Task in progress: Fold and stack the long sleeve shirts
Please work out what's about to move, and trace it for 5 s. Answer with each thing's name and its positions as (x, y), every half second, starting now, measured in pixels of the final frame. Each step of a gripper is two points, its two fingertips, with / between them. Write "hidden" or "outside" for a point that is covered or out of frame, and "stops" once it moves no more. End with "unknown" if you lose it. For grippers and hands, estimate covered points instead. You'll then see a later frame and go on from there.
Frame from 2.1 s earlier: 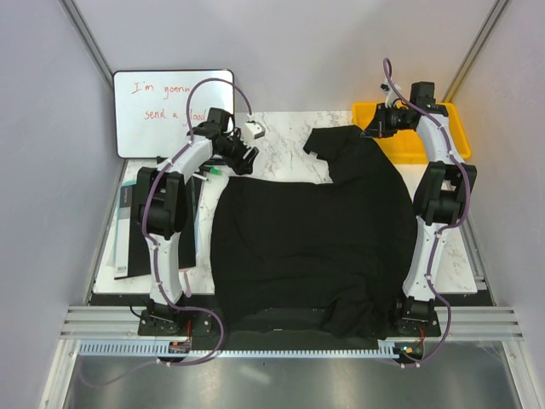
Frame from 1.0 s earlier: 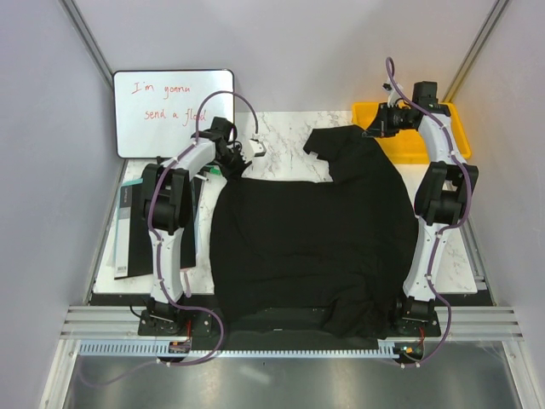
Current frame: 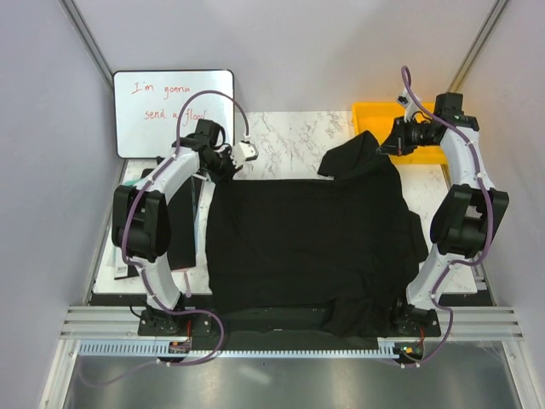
black long sleeve shirt: (315, 240) (315, 245) (315, 254) stops
robot's left gripper: (231, 182)/(231, 182) (231, 198)/(231, 198) (229, 211)/(229, 211) (225, 227)/(226, 232) (232, 198)/(238, 215) (238, 192)/(248, 211) (238, 193)/(249, 211) (238, 194)/(249, 212) (238, 193)/(250, 213) (237, 192)/(249, 212) (238, 188)/(250, 209)
robot's right gripper: (378, 151)/(378, 151) (382, 171)/(382, 171) (382, 201)/(382, 201) (381, 232)/(383, 231) (389, 218)/(398, 212) (356, 198)/(364, 189) (348, 200)/(355, 192) (348, 198)/(353, 193) (344, 184)/(354, 176) (343, 186)/(343, 186) (339, 188)/(352, 179)

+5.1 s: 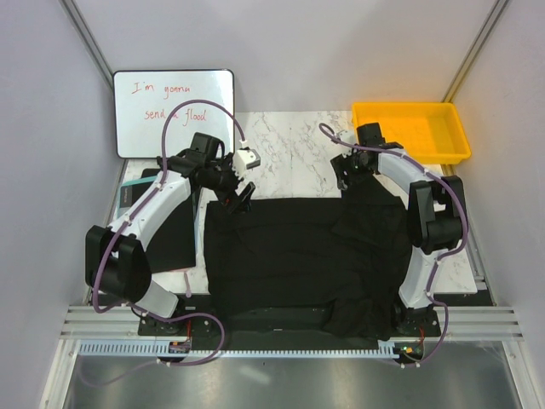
robot's left gripper: (238, 189)/(250, 209) (238, 189)/(250, 209) (238, 187)/(251, 207) (248, 177)/(258, 205) (318, 207)/(312, 237) (343, 232)/(331, 253) (344, 233)/(340, 239) (344, 273)/(344, 273) (344, 270)/(344, 270) (293, 202)/(293, 202) (255, 215)/(255, 215)
robot's right gripper: (339, 187)/(353, 179) (339, 187)/(349, 182) (344, 188)/(344, 188) (338, 180)/(338, 180) (337, 193)/(337, 193) (334, 210)/(334, 210) (328, 222)/(328, 222) (336, 202)/(342, 193) (353, 189)/(359, 183) (358, 186)/(367, 178) (361, 194)/(370, 186)

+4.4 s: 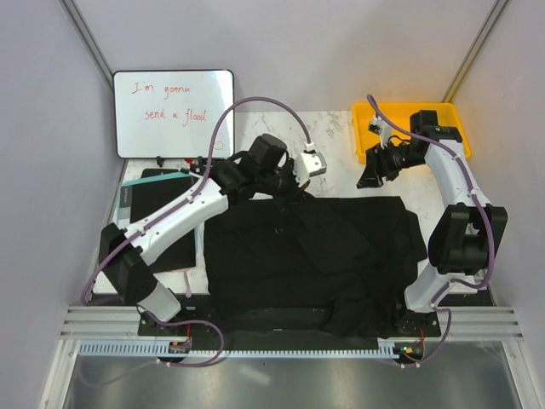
black long sleeve shirt: (315, 259) (315, 259) (315, 260) (315, 260) (315, 260) (319, 256) (325, 237) stops
robot's left gripper: (304, 200)/(304, 200) (256, 214)/(256, 214) (238, 211)/(251, 217) (238, 188)/(246, 199) (231, 190)/(237, 202) (231, 196)/(231, 196) (244, 172)/(244, 172) (250, 183)/(258, 199) (244, 268)/(244, 285) (249, 264)/(249, 275) (244, 255)/(245, 268)
robot's right gripper: (357, 186)/(367, 178) (361, 191)/(369, 184) (367, 204)/(374, 198) (376, 201)/(385, 191) (380, 206)/(388, 195) (387, 198)/(387, 198) (386, 188)/(394, 180) (388, 199)/(398, 185) (380, 231)/(385, 225) (402, 263)/(405, 251) (399, 248)/(404, 239)

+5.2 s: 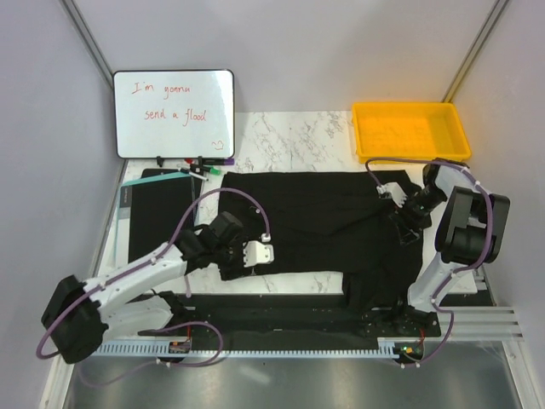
black long sleeve shirt: (326, 232) (326, 226) (326, 220) (326, 220) (326, 220) (326, 219) (325, 217) (324, 217) (324, 216) (324, 207) (322, 206)
robot's left gripper: (242, 254)/(243, 273) (244, 223)/(251, 235) (241, 199)/(250, 210) (235, 235)/(242, 251) (231, 245)/(238, 261) (229, 243)/(237, 260) (233, 248)/(236, 263) (237, 256)/(237, 264) (233, 262)/(233, 262) (238, 215)/(238, 215) (240, 197)/(240, 197)
robot's right gripper: (401, 244)/(407, 233) (370, 208)/(376, 202) (371, 195)/(381, 185) (404, 266)/(406, 251) (390, 286)/(389, 269) (378, 276)/(378, 275) (379, 261)/(379, 261) (383, 259)/(383, 259) (388, 260)/(388, 260) (385, 212)/(385, 212) (376, 193)/(376, 193)

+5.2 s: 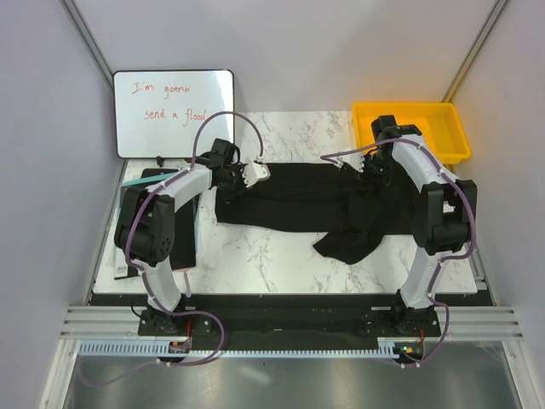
black long sleeve shirt: (322, 205) (322, 205) (322, 205) (322, 205) (322, 205) (322, 206) (321, 209) (321, 209) (321, 209) (322, 215) (322, 217)
robot's left gripper: (239, 197)/(239, 197) (270, 201)/(271, 214) (329, 256)/(325, 270) (330, 245)/(327, 259) (331, 253)/(331, 253) (340, 240)/(340, 240) (270, 219)/(275, 233) (222, 205)/(232, 215) (219, 212)/(228, 220) (223, 227)/(223, 227) (219, 210)/(228, 219)
robot's right gripper: (375, 188)/(376, 186) (416, 205)/(425, 195) (404, 220)/(413, 216) (403, 225)/(413, 221) (405, 226)/(416, 222) (408, 225)/(419, 221) (415, 226)/(428, 221) (409, 230)/(418, 227) (405, 228)/(411, 227) (411, 234)/(411, 234) (415, 214)/(425, 209)

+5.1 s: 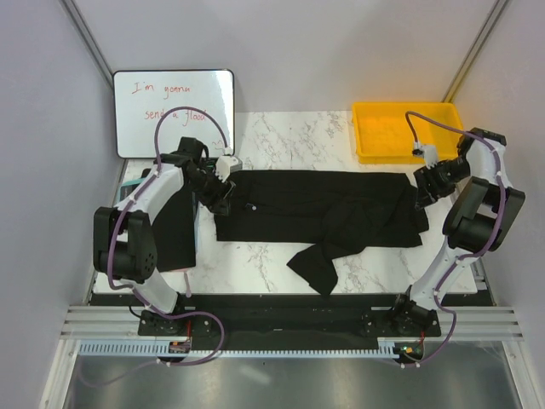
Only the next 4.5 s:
robot's left gripper: (220, 203)/(229, 213) (229, 198)/(237, 210) (235, 200)/(242, 212) (234, 213)/(237, 218) (234, 207)/(234, 207) (232, 206)/(232, 206) (230, 208)/(230, 208) (235, 202)/(235, 202) (224, 199)/(230, 207) (233, 209)/(238, 215)
robot's right gripper: (415, 208)/(424, 202) (392, 207)/(402, 200) (392, 204)/(392, 204) (392, 200)/(392, 200) (392, 192)/(392, 192) (390, 189)/(390, 189) (386, 208)/(386, 208) (396, 203)/(396, 203) (394, 204)/(407, 196) (399, 230)/(406, 225)

